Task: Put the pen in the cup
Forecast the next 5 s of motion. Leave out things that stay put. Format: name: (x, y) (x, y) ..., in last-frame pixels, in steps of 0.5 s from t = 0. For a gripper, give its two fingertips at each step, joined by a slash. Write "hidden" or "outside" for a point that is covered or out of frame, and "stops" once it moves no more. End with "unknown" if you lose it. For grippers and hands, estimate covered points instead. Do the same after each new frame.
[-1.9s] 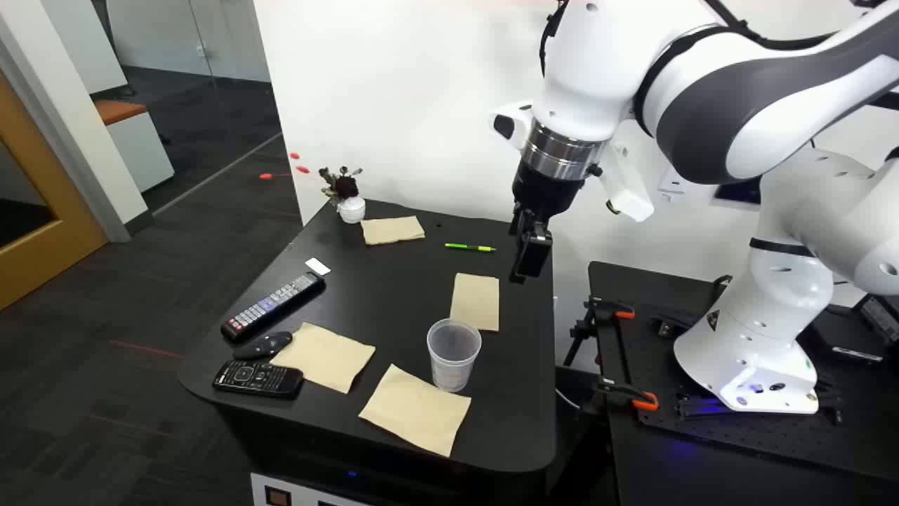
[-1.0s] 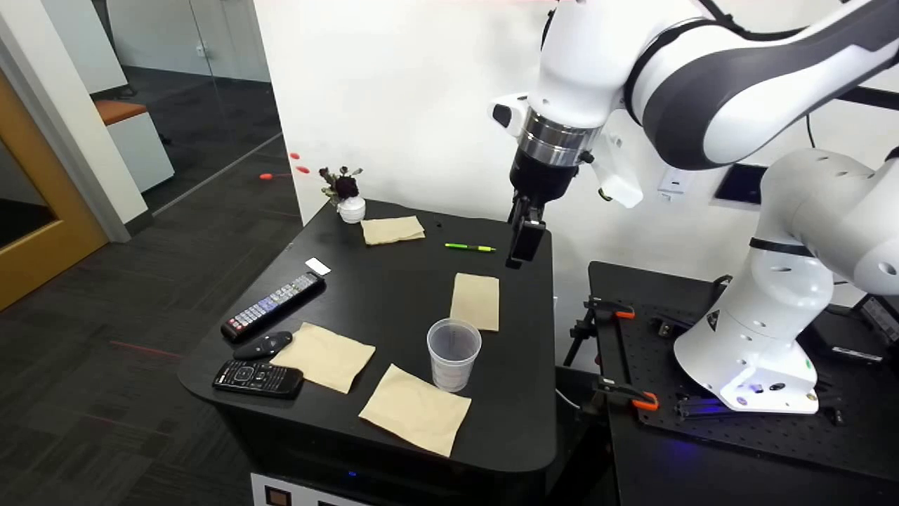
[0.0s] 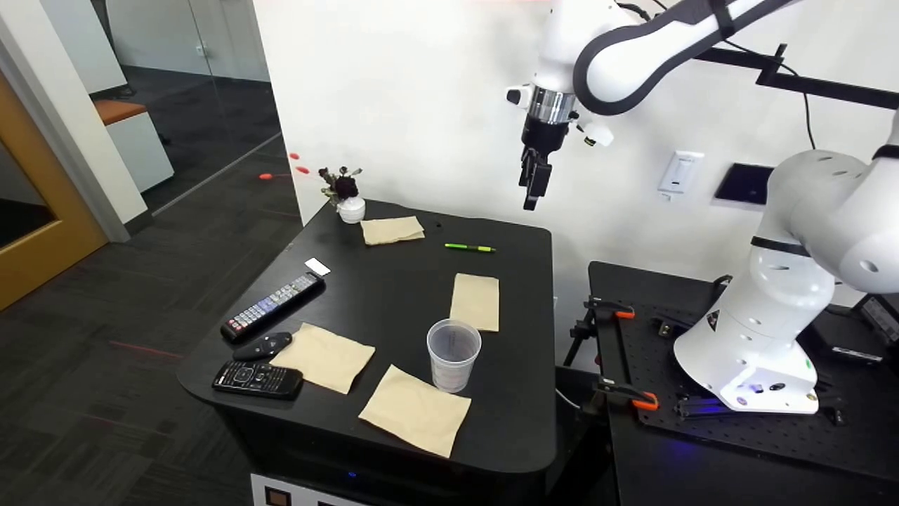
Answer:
gripper: (522, 186)/(528, 208) (518, 193)/(524, 215) (516, 195)/(521, 217) (499, 196)/(501, 218) (487, 210)/(487, 231) (478, 218)/(478, 238) (475, 223)/(474, 244) (473, 228)/(472, 249) (472, 235)/(472, 252) (469, 242)/(469, 247) (464, 242)/(464, 245)

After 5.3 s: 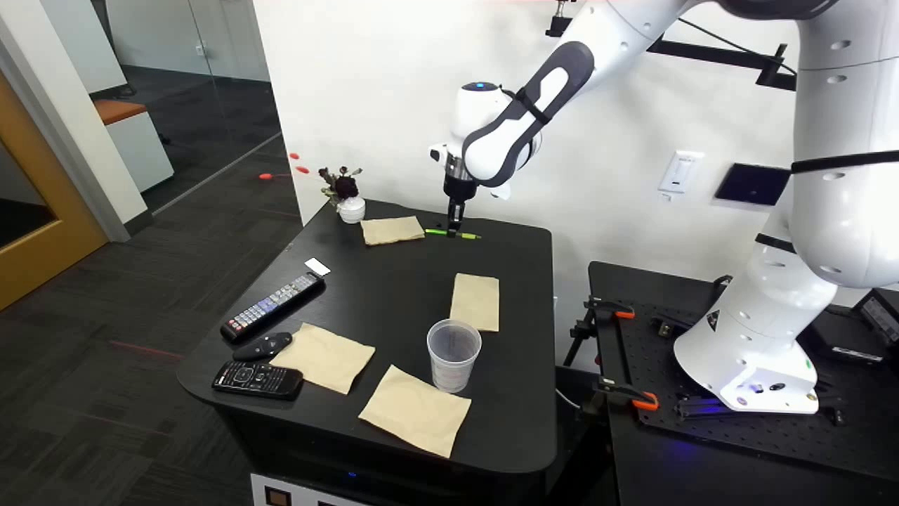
green pen: (452, 233) (450, 228) (458, 233) (448, 244) (427, 250) (414, 245) (402, 249) (404, 257) (411, 264) (425, 276) (446, 290)
gripper: (452, 233)/(452, 236) (447, 227)/(448, 229) (455, 232)/(456, 235) (445, 246)/(447, 249) (425, 251)/(427, 254) (415, 246)/(418, 249) (400, 247)/(404, 250) (405, 261)/(412, 263) (406, 265)/(412, 268) (422, 277)/(429, 280) (445, 293)/(452, 295)

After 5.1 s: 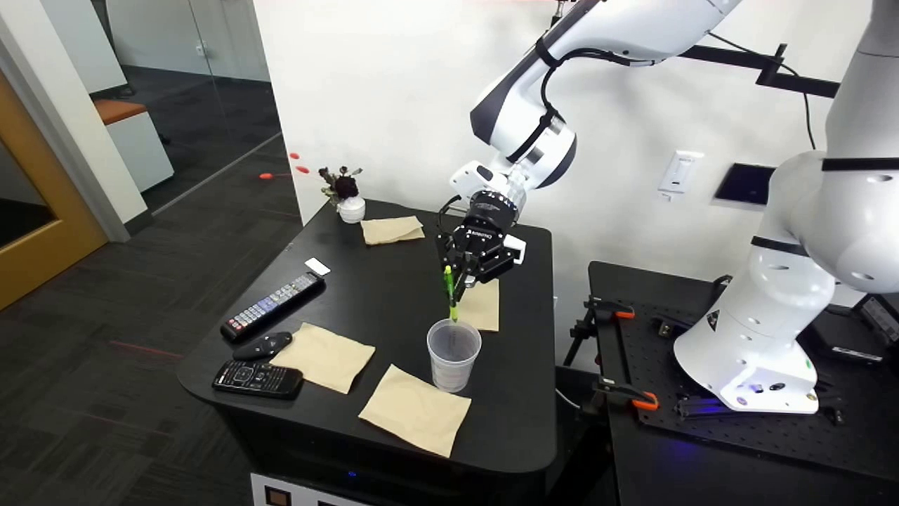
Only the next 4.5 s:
green pen: (451, 294) (455, 303) (457, 309) (455, 306) (456, 309) (455, 313) (450, 317) (447, 346) (449, 361) (451, 364)
gripper: (448, 297)/(455, 299) (455, 313)/(462, 315) (454, 310)/(461, 313) (454, 310)/(460, 312) (454, 313)/(460, 315) (453, 317)/(460, 319) (449, 320)/(455, 323) (437, 320)/(447, 324) (419, 305)/(453, 320) (413, 296)/(455, 315)

